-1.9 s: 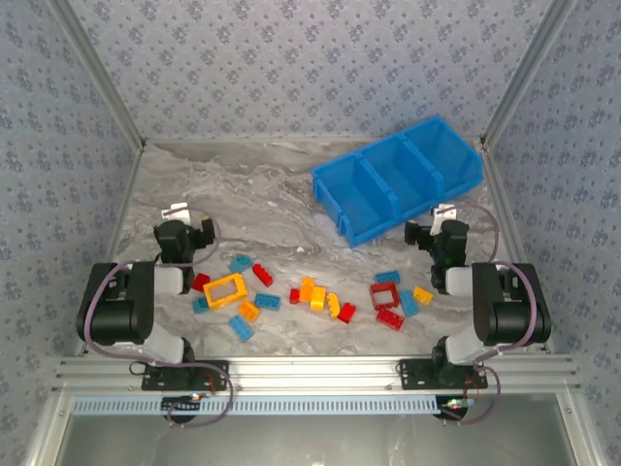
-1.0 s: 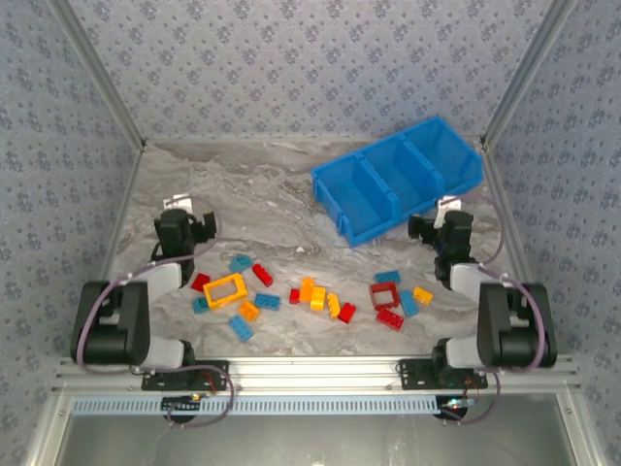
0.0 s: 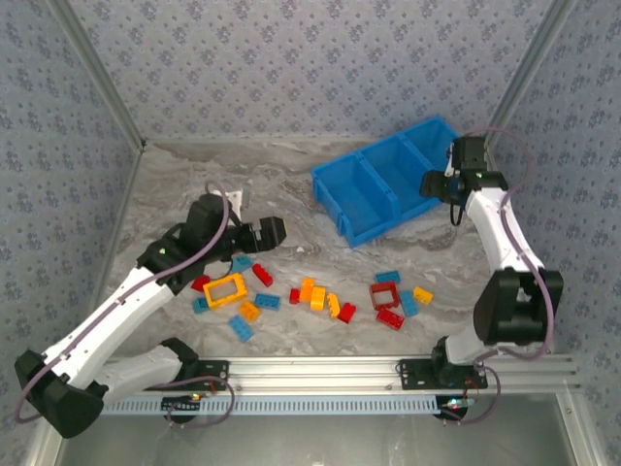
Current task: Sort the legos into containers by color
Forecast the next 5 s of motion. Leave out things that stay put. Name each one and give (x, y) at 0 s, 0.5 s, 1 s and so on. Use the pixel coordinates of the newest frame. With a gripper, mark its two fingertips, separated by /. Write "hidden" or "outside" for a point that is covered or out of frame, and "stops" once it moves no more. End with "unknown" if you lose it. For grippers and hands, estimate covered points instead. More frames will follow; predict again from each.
blue three-compartment bin: (397, 181) (397, 181) (395, 176) (376, 172) (349, 176) (322, 185) (317, 186) stops
robot's left gripper: (250, 231)/(281, 226) (275, 240)/(307, 241) (279, 238)/(312, 238) (257, 237)/(292, 237) (216, 243)/(253, 236) (209, 247)/(246, 239) (207, 249)/(245, 242) (198, 252)/(235, 241) (210, 302)/(225, 286) (221, 314)/(224, 296) (228, 303)/(228, 294)
robot's right gripper: (428, 187)/(454, 193) (428, 168)/(452, 171) (424, 172)/(438, 173) (404, 172)/(411, 172) (356, 185)/(363, 185) (346, 191)/(353, 191) (340, 191)/(347, 192) (333, 183)/(348, 183) (287, 241)/(303, 232) (271, 296)/(283, 281) (265, 299)/(277, 282)

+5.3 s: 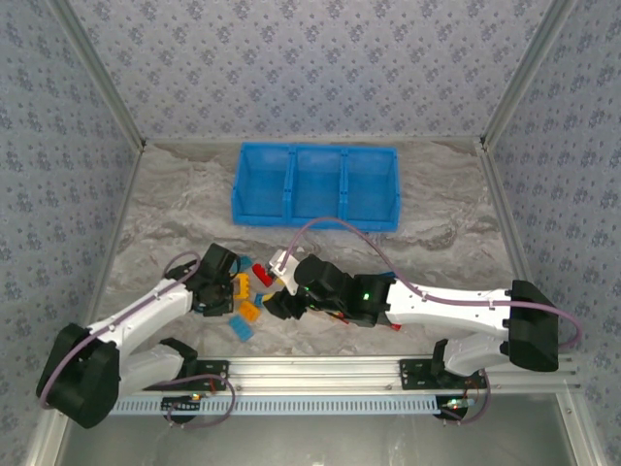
yellow window-frame lego: (228, 287) (247, 215) (263, 163) (269, 172) (273, 181) (274, 185) stops
red window-frame lego: hidden hidden (384, 295) (384, 295) (384, 295) (384, 295) (384, 295) (384, 295) (384, 295) (383, 294) (382, 276)
robot's left gripper: (228, 301)/(228, 296) (221, 252)/(221, 250) (253, 161)/(255, 161) (255, 170)/(257, 170) (263, 180)/(265, 180) (263, 181)/(271, 181) (260, 138)/(272, 137) (276, 228)/(293, 233) (273, 271)/(289, 275) (289, 282)/(305, 288) (290, 280)/(307, 285)
robot's right gripper: (265, 298)/(277, 282) (272, 276)/(288, 260) (279, 197)/(303, 186) (249, 204)/(273, 193) (261, 208)/(286, 199) (286, 219)/(310, 211) (361, 233)/(386, 232) (388, 279)/(405, 281) (396, 291)/(406, 293) (392, 289)/(399, 290) (393, 284)/(394, 284)

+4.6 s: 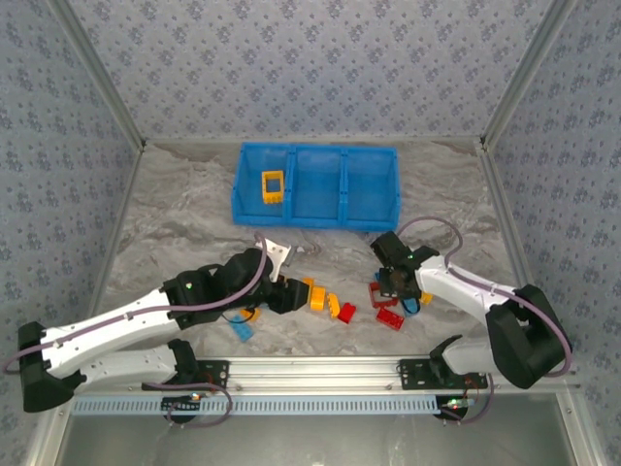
red window-frame lego: (382, 294) (381, 272) (371, 208) (365, 170) hidden (360, 180) hidden hidden (360, 180) stops
robot's left gripper: (292, 283)/(307, 289) (291, 273)/(307, 279) (313, 216)/(334, 219) (349, 199)/(369, 205) (348, 201)/(368, 206) (247, 225)/(268, 221) (193, 299)/(212, 287) (192, 316)/(213, 304) (199, 311)/(214, 303) (194, 312)/(214, 303) (200, 308)/(213, 303)
robot's right gripper: (391, 289)/(397, 290) (394, 271)/(395, 271) (382, 185)/(383, 185) (373, 171)/(373, 172) (365, 175)/(372, 176) (366, 153)/(381, 154) (277, 261)/(296, 248) (260, 279)/(277, 264) stops

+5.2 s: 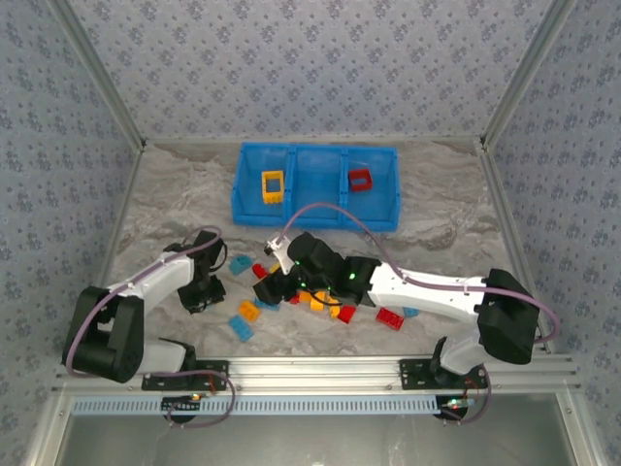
small teal lego brick: (202, 304) hidden hidden hidden hidden hidden (318, 213) stops
robot's left gripper: (200, 308)/(213, 302) (212, 287)/(223, 282) (278, 219)/(291, 216) (315, 202)/(326, 202) (310, 206)/(327, 206) (302, 207)/(323, 207) (313, 278)/(332, 290) (318, 293)/(334, 311) stops
robot's right gripper: (255, 287)/(271, 272) (257, 281)/(274, 266) (308, 229)/(333, 222) (336, 219)/(364, 216) (345, 230)/(374, 229) (381, 265)/(405, 275) (390, 300)/(414, 320) (384, 303)/(397, 332) (387, 302)/(395, 333) (391, 312)/(394, 331) (388, 309)/(393, 332)

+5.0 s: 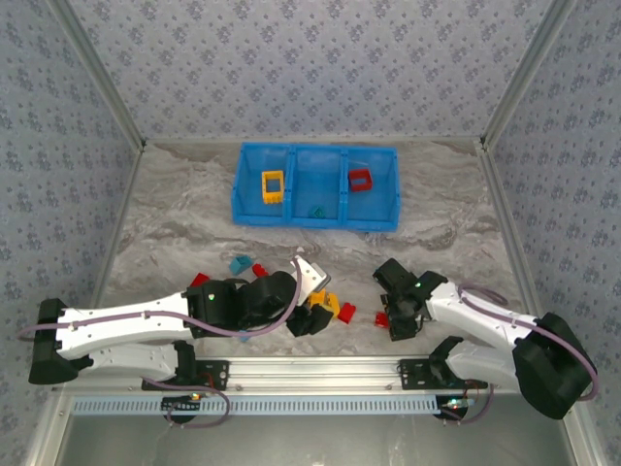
wide red lego brick: (388, 321) (388, 324) (383, 274) (378, 224) (375, 183) (377, 185) stops
robot's left gripper: (313, 293)/(330, 310) (313, 292)/(330, 310) (308, 264)/(329, 278) (316, 231)/(339, 239) (350, 215)/(372, 224) (342, 218)/(364, 228) (269, 247)/(292, 249) (227, 303)/(244, 294) (245, 305)/(251, 297) (246, 306)/(250, 301) (241, 310)/(246, 303)
robot's right gripper: (388, 309)/(393, 332) (391, 319)/(393, 329) (389, 236)/(394, 246) (376, 178)/(385, 181) (375, 174)/(384, 175) (372, 173)/(389, 175) (358, 150)/(382, 153) (308, 287)/(329, 274) (296, 296)/(316, 283) stops

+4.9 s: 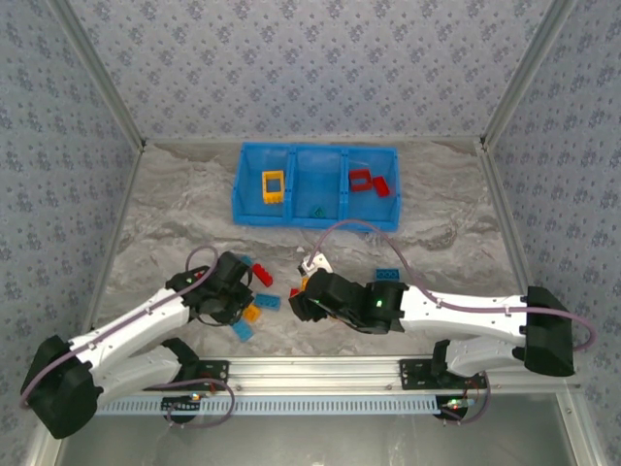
small yellow-orange lego brick: (249, 312) (249, 312) (251, 312) (249, 311) (245, 308) (242, 306) (238, 307) (238, 306) (237, 309) hidden (265, 207)
light blue lego brick: (267, 301) (267, 301) (267, 301) (269, 298) (273, 294) (278, 290) stops
robot's left gripper: (243, 309)/(248, 303) (242, 316)/(252, 303) (247, 316)/(255, 304) (252, 314)/(260, 303) (255, 305)/(262, 297) (236, 307)/(253, 291) (229, 313)/(247, 295) (225, 312)/(247, 298) (229, 311)/(240, 303) (246, 231)/(258, 225) (259, 204)/(270, 201)
robot's right gripper: (295, 297)/(315, 286) (295, 298)/(315, 286) (295, 298)/(315, 286) (295, 298)/(315, 286) (295, 298)/(315, 286) (295, 298)/(315, 287) (295, 297)/(314, 287) (294, 297)/(313, 286) (284, 302)/(302, 290) (286, 274)/(310, 263) (291, 230)/(318, 223)

